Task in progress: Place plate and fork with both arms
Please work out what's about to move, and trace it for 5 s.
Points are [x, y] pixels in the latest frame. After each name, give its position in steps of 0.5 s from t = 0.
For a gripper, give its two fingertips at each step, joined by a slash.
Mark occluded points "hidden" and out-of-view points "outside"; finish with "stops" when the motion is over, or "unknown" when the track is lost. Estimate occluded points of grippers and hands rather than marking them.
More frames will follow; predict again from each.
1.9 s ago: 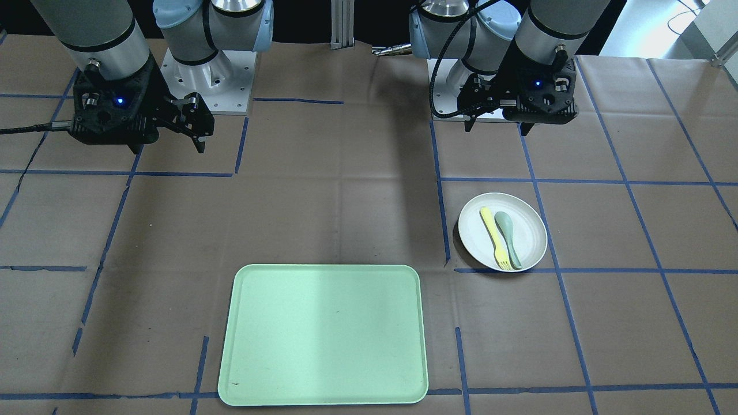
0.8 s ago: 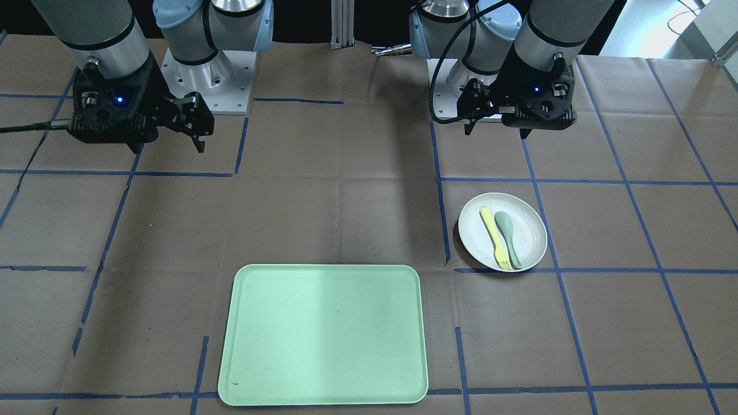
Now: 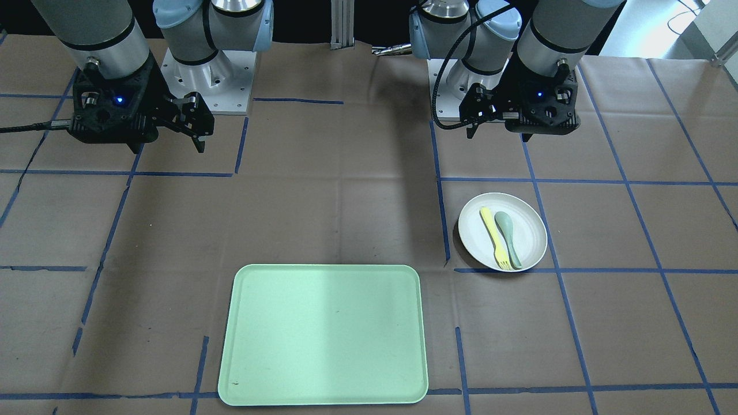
white round plate: [503, 232] [503, 232] [503, 232] [503, 232] [503, 232] [503, 232] [503, 232] [503, 232] [502, 235] [503, 243] [500, 253]
yellow plastic fork: [495, 239] [495, 239] [495, 239] [495, 239] [495, 239] [495, 239] [495, 239] [495, 239] [495, 240] [495, 251] [492, 264]
grey-green plastic spoon: [507, 237] [507, 237] [507, 237] [507, 237] [507, 237] [507, 237] [507, 237] [507, 238] [507, 238] [507, 247] [502, 258]
robot's left gripper: [522, 143]/[473, 140] [536, 177]/[489, 172] [560, 205]/[518, 198] [564, 225]/[526, 217] [568, 234]/[533, 226] [560, 241]/[529, 234] [556, 245]/[530, 239] [551, 245]/[533, 242] [544, 246]/[536, 244] [542, 247]/[541, 246] [545, 249]/[543, 248]

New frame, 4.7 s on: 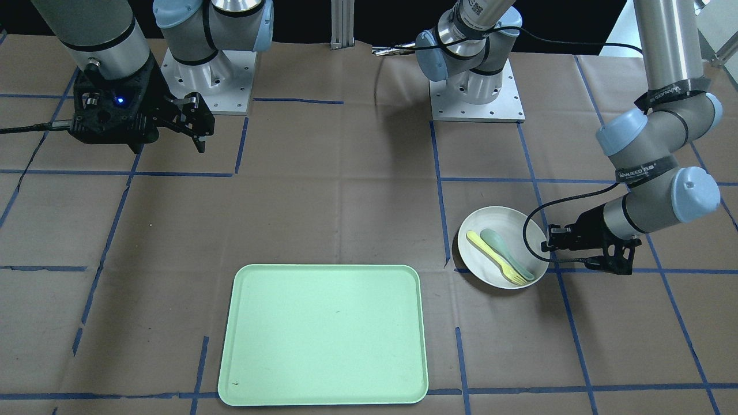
white round plate: [504, 248] [496, 257] [473, 273] [434, 291] [389, 307] [344, 323] [339, 326] [336, 326] [335, 319] stops
yellow plastic fork: [496, 258] [488, 268] [464, 284] [424, 301] [379, 316] [333, 331] [328, 334] [324, 332] [324, 324] stops
grey-green plastic spoon: [506, 252] [498, 262] [474, 279] [435, 297] [390, 312] [346, 327] [343, 332] [340, 331] [338, 325] stops
robot's left gripper: [543, 247]/[542, 247] [540, 253]/[539, 252] [523, 271]/[522, 271] [475, 299]/[473, 298] [415, 325]/[414, 325] [393, 334]/[391, 333] [385, 340]/[383, 340] [385, 344]/[383, 344] [379, 343]/[376, 341] [385, 352]/[369, 338] [414, 329]/[374, 300]

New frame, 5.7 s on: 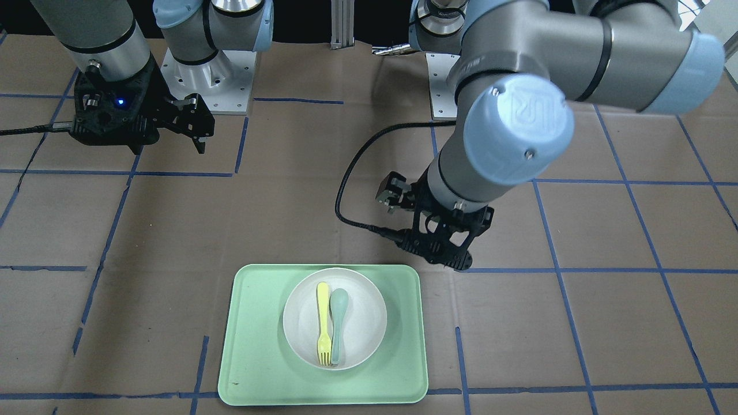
robot's left gripper: [457, 198]/[402, 180] [483, 120]/[430, 106] [496, 98]/[447, 87] [519, 97]/[468, 90] [521, 117]/[469, 110] stops
robot's right gripper: [201, 151]/[143, 152] [203, 161]/[145, 162] [221, 186]/[163, 185] [271, 228]/[212, 227] [326, 265]/[270, 264] [337, 284]/[286, 281] [337, 303]/[296, 301] [333, 312]/[305, 310] stops

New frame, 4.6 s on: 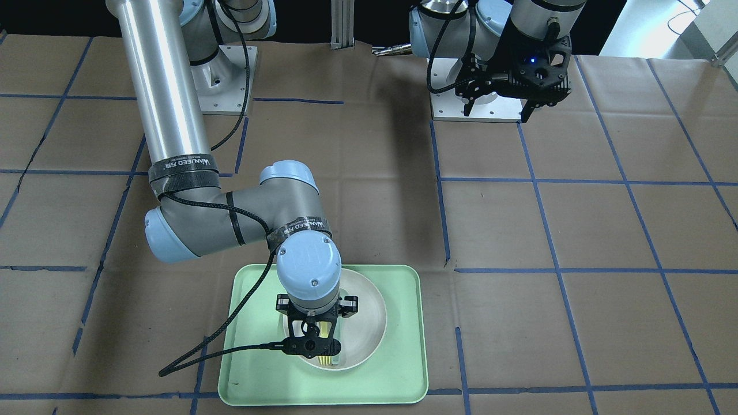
yellow plastic fork: [324, 324] [324, 324] [324, 324] [324, 324] [324, 324] [323, 324] [321, 316] [300, 314] [266, 314] [257, 321] [253, 325]
robot's right gripper: [332, 314]/[307, 313] [331, 314]/[307, 312] [332, 314]/[307, 313] [330, 315]/[310, 314] [326, 315]/[315, 315] [326, 316]/[317, 315] [325, 311]/[317, 311] [317, 292]/[307, 291] [281, 299]/[272, 297] [261, 307]/[252, 306] [259, 319]/[250, 318]

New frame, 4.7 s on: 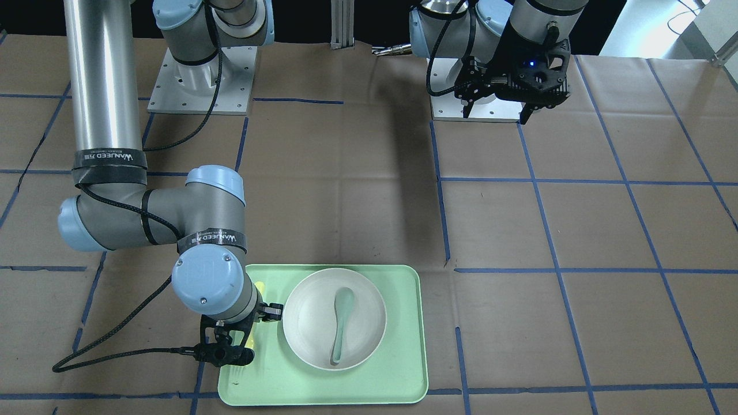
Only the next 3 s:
robot's right gripper: [258, 314]/[249, 313] [259, 321]/[250, 320] [268, 322]/[237, 319] [264, 304]/[215, 300] [246, 231]/[190, 228] [211, 160]/[154, 157] [206, 136]/[152, 132]

